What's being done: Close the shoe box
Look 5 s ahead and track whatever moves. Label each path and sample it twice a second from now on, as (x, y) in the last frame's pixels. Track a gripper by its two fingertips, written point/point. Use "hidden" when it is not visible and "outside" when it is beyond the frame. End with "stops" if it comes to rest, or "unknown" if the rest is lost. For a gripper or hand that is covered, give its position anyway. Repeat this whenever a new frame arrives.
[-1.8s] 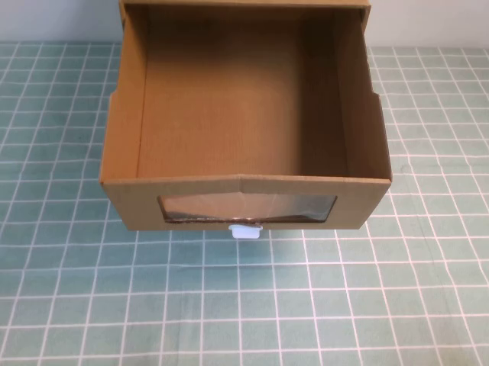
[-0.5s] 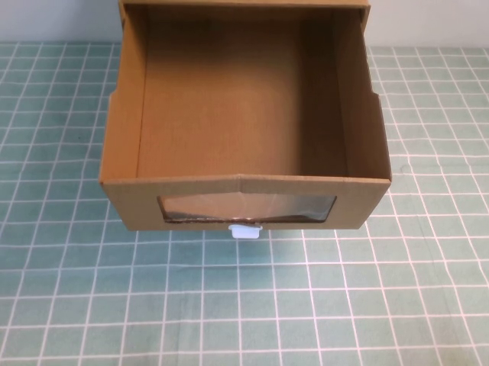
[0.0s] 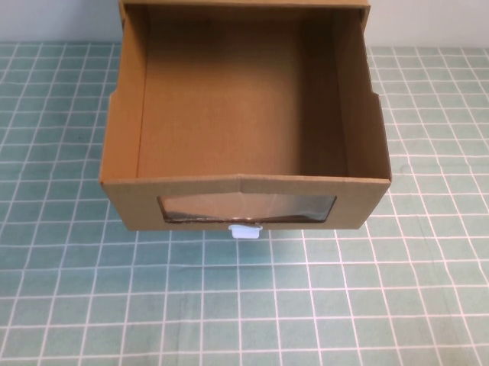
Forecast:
right gripper: outside outside outside outside outside outside outside outside (452, 272)/(453, 254) (328, 281)/(322, 264) (233, 231)/(229, 214)

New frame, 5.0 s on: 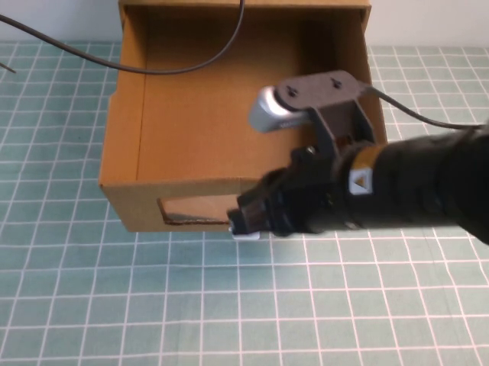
brown cardboard shoe box drawer: (245, 119) (245, 96) (245, 81) (245, 75) (244, 67) (243, 56) (243, 52) stops
right gripper: (233, 231)/(229, 214) (235, 160)/(234, 143) (231, 111)/(229, 94) (227, 91)/(225, 75) (233, 62)/(232, 45) (232, 35)/(232, 19) (245, 29)/(243, 13) (257, 23)/(254, 7) outside outside (476, 304)/(484, 290)

